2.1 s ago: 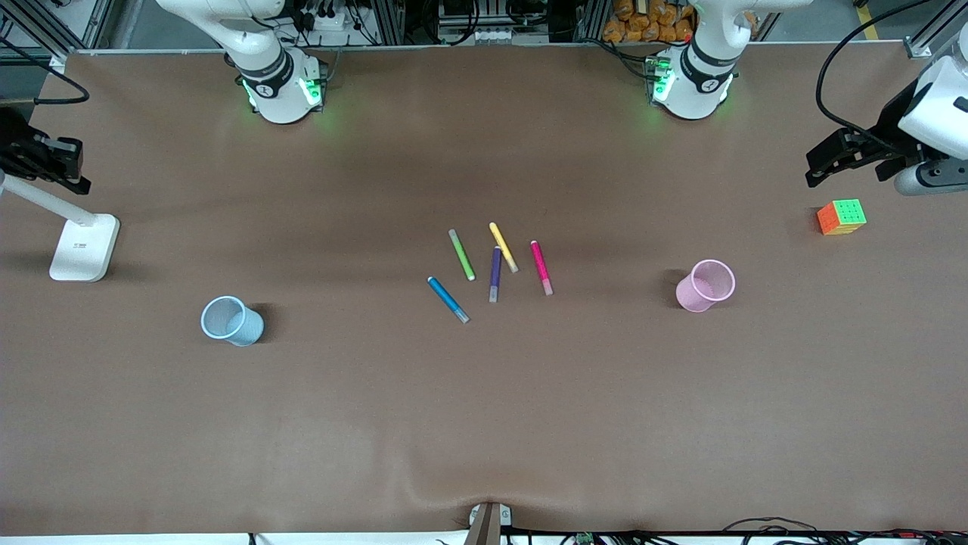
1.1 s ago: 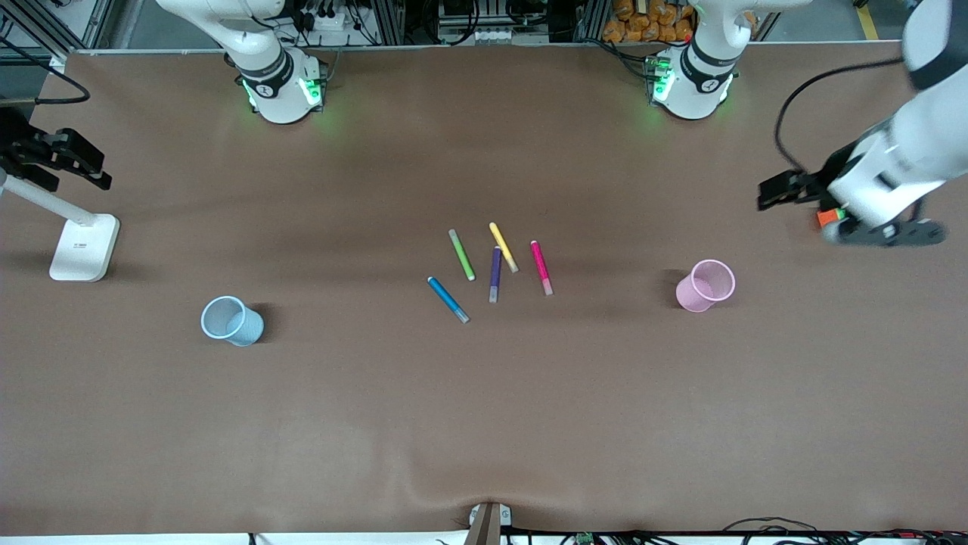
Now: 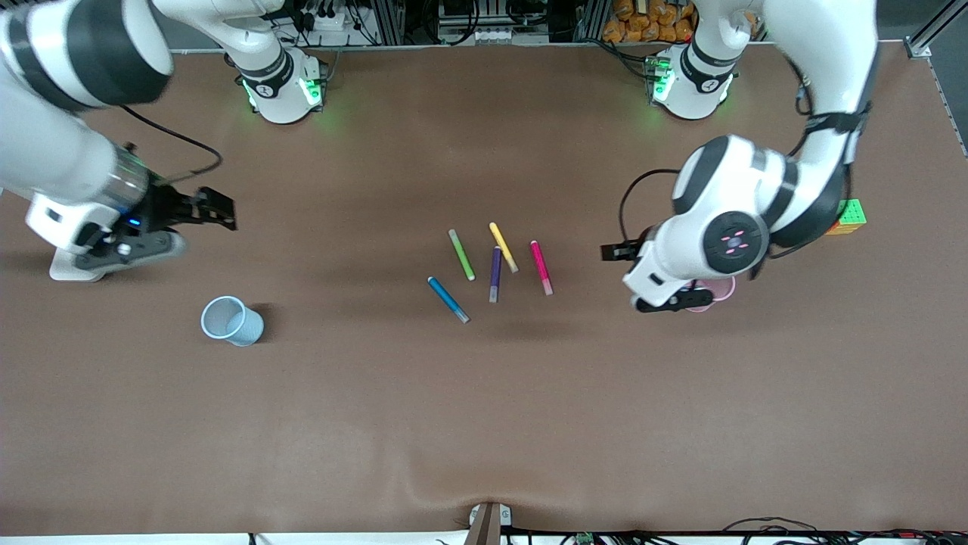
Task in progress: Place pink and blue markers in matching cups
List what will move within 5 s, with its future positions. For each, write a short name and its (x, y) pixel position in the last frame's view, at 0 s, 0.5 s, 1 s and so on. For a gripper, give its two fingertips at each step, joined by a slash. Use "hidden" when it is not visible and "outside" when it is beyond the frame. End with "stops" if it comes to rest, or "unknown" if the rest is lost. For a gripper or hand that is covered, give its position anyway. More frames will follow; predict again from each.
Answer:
blue marker: (448, 300) (448, 300) (448, 300) (448, 300) (448, 300) hidden hidden (438, 307) (372, 304) (306, 300) (254, 299)
pink marker: (541, 268) (541, 268) (541, 268) (541, 268) (541, 268) (535, 268) (558, 269) (604, 272) (648, 263) (692, 253) (727, 258)
robot's left gripper: (610, 253)/(656, 247) (554, 269)/(593, 258) (541, 277)/(573, 266) (534, 275)/(558, 267) (531, 279)/(548, 274) (537, 277)/(543, 275) (552, 283)/(558, 281) (607, 281)/(614, 279) (655, 272)/(663, 269) (695, 253)/(703, 250) (736, 264)/(744, 260)
robot's right gripper: (182, 239)/(235, 225) (292, 276)/(336, 256) (377, 303)/(416, 284) (416, 313)/(453, 296) (431, 315)/(464, 300) (442, 315)/(467, 304) (450, 315)/(459, 311) (447, 321)/(454, 318) (403, 329)/(410, 326) (301, 324)/(309, 319) (259, 313)/(266, 309)

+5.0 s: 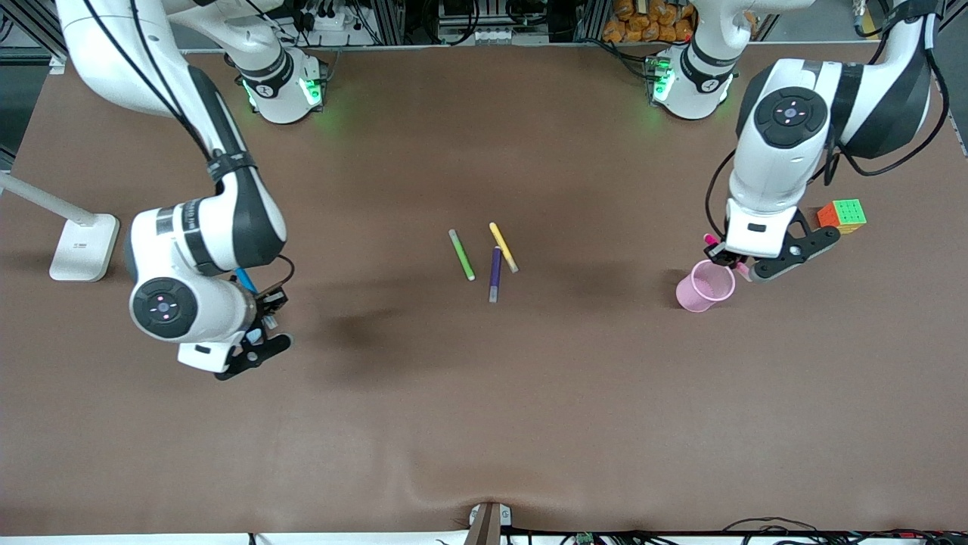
blue marker: (256, 298) (228, 310) (215, 315) hidden hidden hidden (227, 313) stops
pink marker: (728, 257) (735, 276) (739, 289) (723, 288) (714, 288) stops
robot's left gripper: (735, 264)/(743, 259) (737, 281)/(743, 277) (747, 293)/(753, 289) (726, 291)/(732, 288) (710, 303)/(741, 284) (688, 305)/(726, 280) (693, 293)/(739, 272) (745, 263)/(802, 249) (813, 233)/(879, 223) (890, 164)/(963, 161) (872, 150)/(942, 149)
robot's right gripper: (261, 313)/(269, 309) (230, 314)/(238, 309) (205, 316)/(212, 311) (204, 320)/(210, 315) (210, 324)/(216, 318) (214, 324)/(221, 318) (210, 328)/(227, 314) (204, 326)/(223, 310) (170, 327)/(211, 296) (112, 298)/(164, 270) (48, 247)/(112, 225)

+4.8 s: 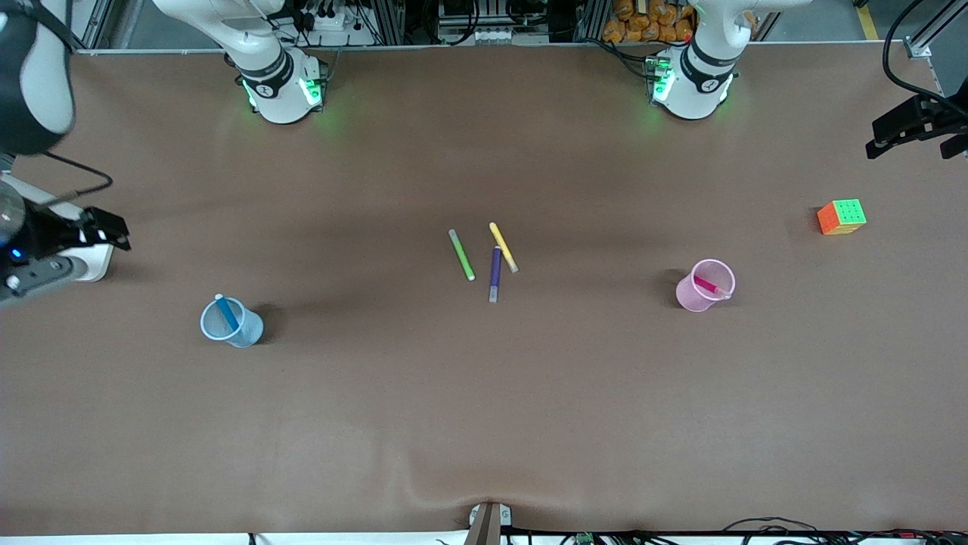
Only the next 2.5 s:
robot's left gripper: (874, 154)/(945, 153) (870, 143)/(940, 142) (859, 147)/(928, 145) (839, 147)/(907, 145) stops
robot's right gripper: (66, 270)/(126, 246) (35, 215)/(102, 199) (42, 203)/(104, 194) (49, 185)/(110, 177) (49, 178)/(110, 170) (22, 178)/(85, 166)

